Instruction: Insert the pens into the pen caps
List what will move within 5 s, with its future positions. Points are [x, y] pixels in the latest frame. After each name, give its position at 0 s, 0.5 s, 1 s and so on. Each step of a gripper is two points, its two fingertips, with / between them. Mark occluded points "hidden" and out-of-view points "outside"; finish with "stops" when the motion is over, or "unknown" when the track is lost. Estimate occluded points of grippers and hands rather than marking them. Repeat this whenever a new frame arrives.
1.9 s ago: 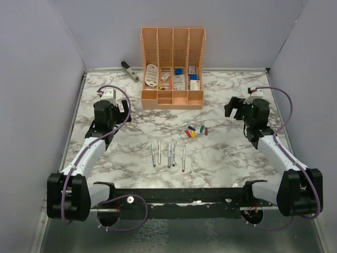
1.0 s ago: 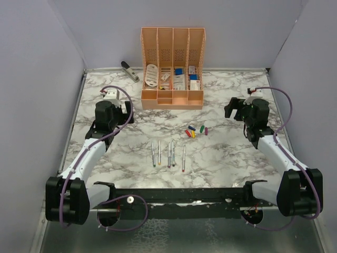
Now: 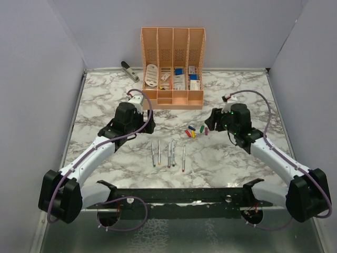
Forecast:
white pen with green end: [153, 154] [153, 154] [153, 154] [153, 154] [153, 154] [153, 154] [153, 154] [153, 154] [153, 154] [153, 153] [152, 140]
white pen with yellow end: [160, 153] [160, 153] [160, 153] [160, 153] [160, 153] [160, 153] [160, 153] [160, 153] [160, 153] [162, 151] [167, 148]
white pen with purple end: [169, 155] [169, 155] [169, 155] [169, 155] [169, 155] [169, 155] [169, 155] [169, 155] [169, 155] [172, 155] [177, 154]
robot's left gripper: [139, 122]/[155, 124] [144, 123]/[155, 125] [143, 122]/[153, 123] [128, 118]/[140, 116] [114, 125]/[125, 119] [112, 129]/[124, 123] [110, 130]/[122, 124] stops
robot's right gripper: [206, 121]/[215, 119] [186, 111]/[202, 108] [197, 99]/[207, 100] [177, 119]/[185, 116] [157, 145]/[164, 140] [152, 148]/[156, 145] [151, 152]/[156, 147] [149, 152]/[154, 148] [150, 153]/[155, 149] [151, 152]/[152, 151] [148, 147]/[148, 147]

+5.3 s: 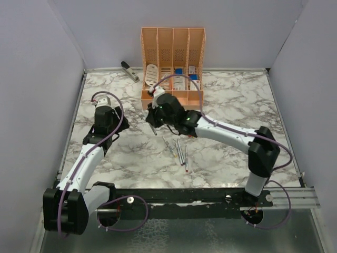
white pen with green end: [150, 123] [172, 113] [171, 112] [170, 111] [169, 113] [168, 114] [168, 115] [162, 115] [161, 119] [164, 122] [164, 123]
robot's left gripper: [116, 124]/[127, 120] [145, 112]/[155, 114] [165, 111]/[170, 120] [169, 113]/[172, 119] [170, 113]/[173, 117] [172, 116]/[172, 116] [171, 117]/[172, 118] [164, 117]/[165, 117] [163, 122]/[164, 122] [165, 125]/[166, 125] [167, 125]/[168, 125]
robot's right gripper: [148, 119]/[148, 118] [172, 109]/[173, 109] [173, 106]/[174, 106] [170, 108]/[170, 107] [167, 110]/[168, 110] [167, 110]/[168, 110] [172, 104]/[181, 100] [197, 95]/[200, 95] [194, 124]/[196, 124] [197, 126]/[203, 127] [198, 128]/[204, 129]

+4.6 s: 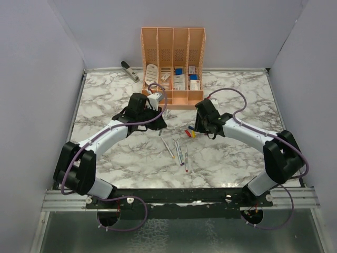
white pen with green end: [164, 122] [164, 123] [165, 123] [166, 123] [166, 122] [166, 122] [167, 121] [172, 120] [181, 121] [189, 120] [190, 117]
green pen cap: hidden hidden [202, 129] [202, 129] [202, 129] [202, 129] hidden [203, 94] [201, 94] [199, 94] [199, 97]
robot's left gripper: [165, 125]/[166, 125] [167, 125]/[168, 126] [167, 126]/[168, 126] [167, 127]/[168, 127] [168, 125]/[168, 125] [168, 126]/[169, 126] [169, 124]/[170, 124] [174, 123]/[175, 123] [191, 125]/[191, 126] [192, 123]/[192, 124] [193, 120]/[194, 121]
robot's right gripper: [197, 128]/[203, 129] [198, 127]/[204, 128] [198, 126]/[204, 127] [199, 127]/[205, 129] [200, 128]/[205, 129] [202, 128]/[203, 128] [201, 124]/[202, 125] [201, 97]/[202, 97] [199, 91]/[200, 91] [199, 93]/[200, 93] [200, 96]/[200, 96]

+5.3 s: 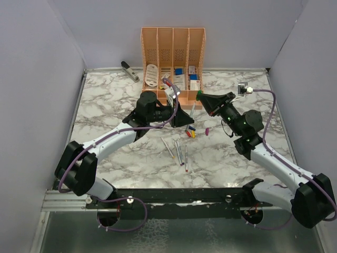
white pen with green end: [191, 117] [191, 117] [192, 116] [192, 115] [192, 115] [191, 114] [191, 113] [187, 109] [181, 110] [164, 116] [149, 121]
green pen cap: [199, 95] [198, 94] [198, 95] [197, 97] [197, 98] [195, 100] [193, 99] [189, 96] [181, 98] [167, 103] hidden
robot's left gripper: [194, 120]/[194, 120] [194, 120]/[195, 121] [194, 120]/[195, 121] [195, 120]/[195, 121] [195, 119]/[195, 120] [195, 116]/[195, 117] [193, 114]/[194, 114] [190, 109]/[190, 110] [183, 111]/[184, 112] [165, 117]/[166, 117] [149, 124]/[150, 124]
robot's right gripper: [199, 94]/[200, 94] [199, 93]/[199, 93] [199, 94]/[199, 94] [198, 95]/[199, 95] [197, 96]/[198, 96] [196, 99]/[196, 98] [192, 99]/[193, 98] [187, 96]/[188, 96] [181, 102]/[183, 101] [181, 94]/[186, 92] [188, 97]/[194, 95]

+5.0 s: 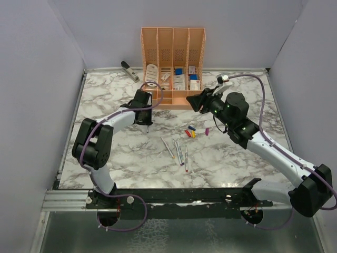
white pen with yellow end: [168, 148] [168, 148] [168, 148] [168, 148] [168, 148] [168, 148] [168, 145] [167, 142] [167, 131] [172, 117] [177, 109]
white pen with purple end: [179, 153] [179, 153] [179, 153] [179, 153] [179, 153] [179, 153] [182, 153] [187, 152] [193, 152] stops
white pen with blue end: [181, 152] [181, 152] [181, 152] [181, 152] [181, 152] [181, 152] [184, 151] [190, 150] [195, 149] stops
white pen with red end: [186, 159] [186, 159] [186, 159] [186, 159] [186, 159] [186, 159] [190, 158] [195, 158] [201, 157] [204, 156] [206, 156]
robot's left gripper: [149, 124]/[150, 124] [143, 124]/[155, 124] [143, 123]/[155, 123] [140, 110]/[153, 109] [134, 114]/[146, 113] [132, 114]/[145, 112] [128, 114]/[140, 112] [126, 113]/[138, 111] [130, 111]/[142, 109] [148, 107]/[157, 108] [168, 104]/[172, 110]
robot's right gripper: [188, 97]/[194, 95] [188, 103]/[194, 102] [188, 115]/[193, 114] [174, 138]/[179, 134] [165, 145]/[170, 141] [164, 147]/[168, 143] [164, 146]/[167, 143] [166, 144]/[166, 144] [163, 129]/[164, 129] [183, 109]/[183, 109] [181, 106]/[182, 105]

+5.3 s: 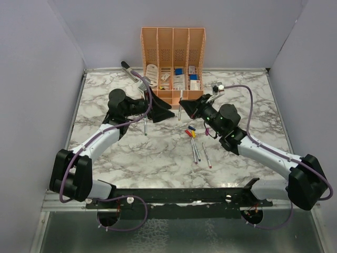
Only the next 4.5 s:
white pen with yellow end: [180, 105] [177, 104] [174, 106] [174, 106] [174, 109] [172, 111] [170, 115] stops
robot's left gripper: [172, 106]/[174, 113] [173, 108]/[176, 114] [179, 110]/[180, 112] [180, 111]/[180, 111] [179, 112]/[180, 113] [177, 116]/[177, 116] [174, 119]/[174, 120] stops
robot's right gripper: [181, 101]/[181, 100] [178, 101]/[178, 100] [174, 103]/[175, 103] [175, 102]/[175, 102] [178, 101]/[184, 98] [202, 91]/[207, 91] [207, 99]/[208, 99] [193, 121]/[200, 120] [192, 134]/[198, 133] [189, 130]/[194, 129]

